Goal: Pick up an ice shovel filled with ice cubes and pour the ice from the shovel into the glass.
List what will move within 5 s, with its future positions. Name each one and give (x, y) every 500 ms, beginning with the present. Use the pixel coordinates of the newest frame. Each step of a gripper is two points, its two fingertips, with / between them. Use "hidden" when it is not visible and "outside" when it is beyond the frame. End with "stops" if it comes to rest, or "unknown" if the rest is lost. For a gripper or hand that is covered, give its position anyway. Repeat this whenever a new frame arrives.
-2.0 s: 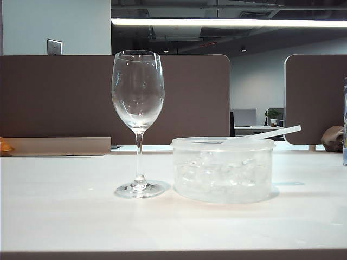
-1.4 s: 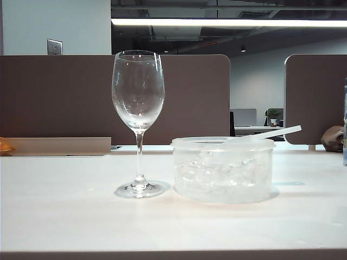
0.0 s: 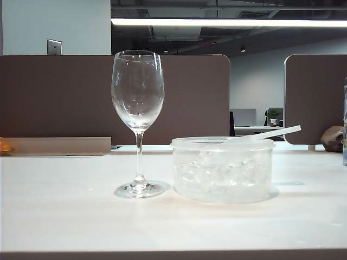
robot's left gripper: outside outside (48, 0)/(48, 0) (44, 5)/(44, 5) (41, 8)/(41, 8) stops
robot's right gripper: outside outside outside outside outside outside outside outside outside outside (320, 60)/(328, 68)

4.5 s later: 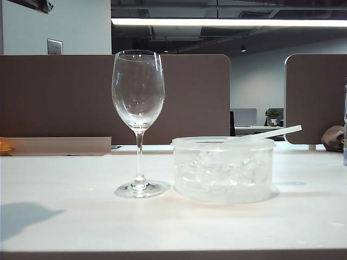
translucent plastic ice shovel: (245, 145) (245, 145) (245, 145) (245, 145) (245, 145) (245, 145) (245, 145) (244, 143) (236, 120) (235, 89) (233, 57)
clump of clear ice cubes: (214, 157) (214, 157) (214, 157) (214, 157) (214, 157) (214, 157) (214, 157) (213, 155) (209, 125) (208, 92) (206, 58)
robot's right gripper: outside (320, 61)/(328, 69) (305, 98)/(317, 114) (300, 113)/(311, 130) (289, 115)/(302, 139) (288, 121)/(300, 145) (277, 125)/(284, 143) (279, 128)/(280, 133) (277, 105)/(277, 109) (279, 83)/(278, 87) (275, 54)/(274, 58)

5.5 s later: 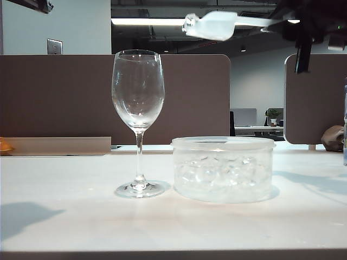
translucent plastic ice shovel: (226, 25) (207, 14) (184, 18) (184, 36) (182, 31) (183, 23) (193, 24) (224, 86) (235, 123) (229, 134) (228, 140)
clump of clear ice cubes: (200, 25) (181, 15) (158, 22) (158, 45) (156, 40) (141, 88) (138, 111) stops
robot's right gripper: (266, 25)/(265, 29) (246, 15)/(246, 19) (224, 12)/(224, 17) (220, 21)/(221, 26) (218, 12)/(219, 17) (215, 1)/(216, 6) (229, 1)/(230, 5) (254, 60)/(256, 64) (259, 100)/(262, 104) (249, 103)/(258, 122) (281, 90)/(300, 116)

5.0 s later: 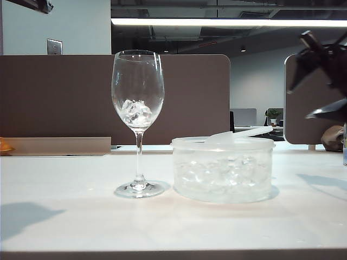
robot's left gripper: (41, 8)/(41, 8) (41, 8)/(41, 8) (17, 12)/(17, 12) outside outside outside outside outside outside outside outside
robot's right gripper: (287, 91)/(306, 116) (315, 91)/(317, 93) outside outside outside outside outside outside outside outside outside

